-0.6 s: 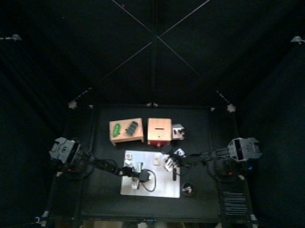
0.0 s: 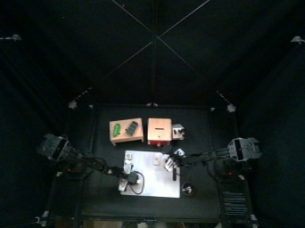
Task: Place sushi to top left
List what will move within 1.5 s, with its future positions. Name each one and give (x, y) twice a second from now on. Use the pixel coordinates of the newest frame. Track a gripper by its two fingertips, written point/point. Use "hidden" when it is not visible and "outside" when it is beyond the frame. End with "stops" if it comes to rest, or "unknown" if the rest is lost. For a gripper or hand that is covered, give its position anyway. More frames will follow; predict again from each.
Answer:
sushi picture tile: (138, 181) (133, 178) (128, 176) (127, 175)
left gripper: (138, 178)/(137, 184) (133, 175)/(132, 181) (128, 173)/(127, 179) (127, 172)/(126, 178)

